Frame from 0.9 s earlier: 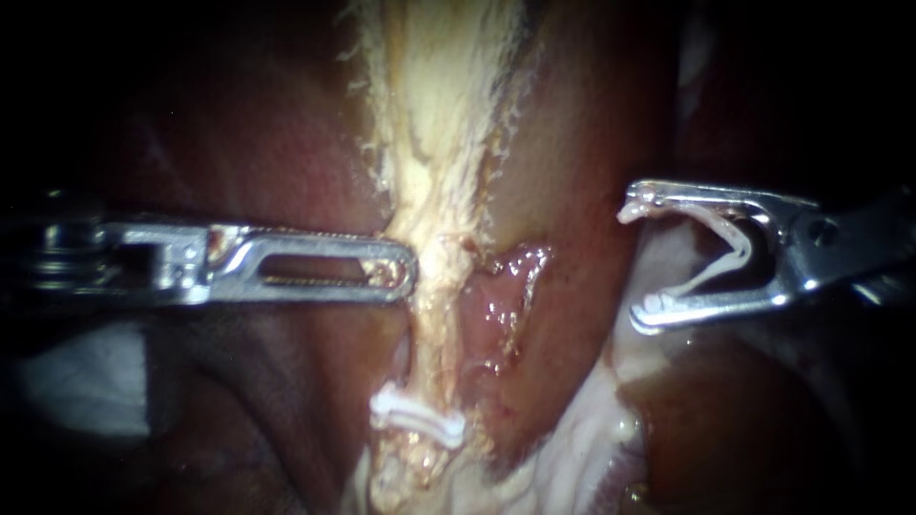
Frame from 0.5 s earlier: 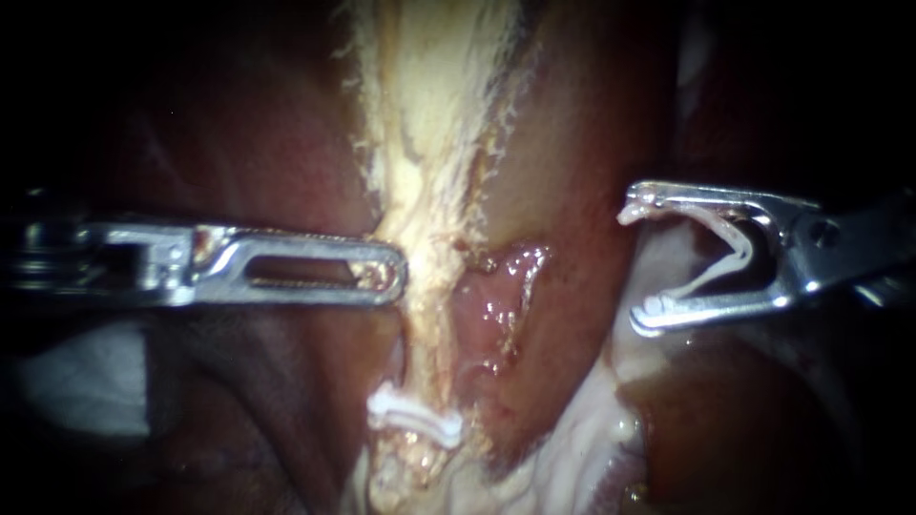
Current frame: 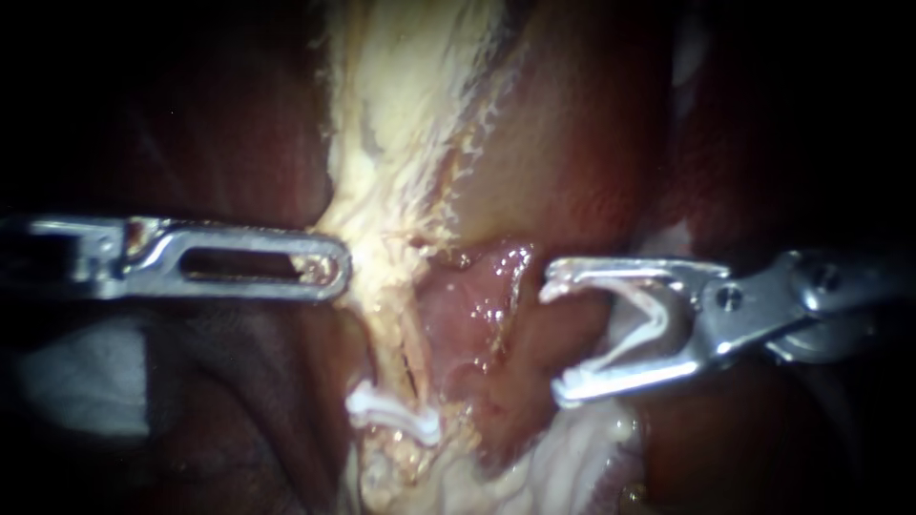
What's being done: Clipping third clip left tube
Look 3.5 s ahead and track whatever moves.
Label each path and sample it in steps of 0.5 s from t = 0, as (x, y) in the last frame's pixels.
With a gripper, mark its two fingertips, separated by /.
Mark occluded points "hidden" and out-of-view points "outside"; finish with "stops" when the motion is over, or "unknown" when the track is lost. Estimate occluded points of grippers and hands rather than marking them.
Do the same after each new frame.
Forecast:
white surgical clip: (608, 323) (490, 382) (462, 385) (434, 393) (408, 410) (381, 428) (361, 401) (357, 376)
right gripper: (547, 270)/(555, 395) (437, 332)/(442, 436) (410, 337)/(415, 441) (383, 349)/(390, 451) (355, 369)/(367, 470) (328, 389)/(343, 489) (309, 363)/(320, 465) (303, 336)/(311, 434)

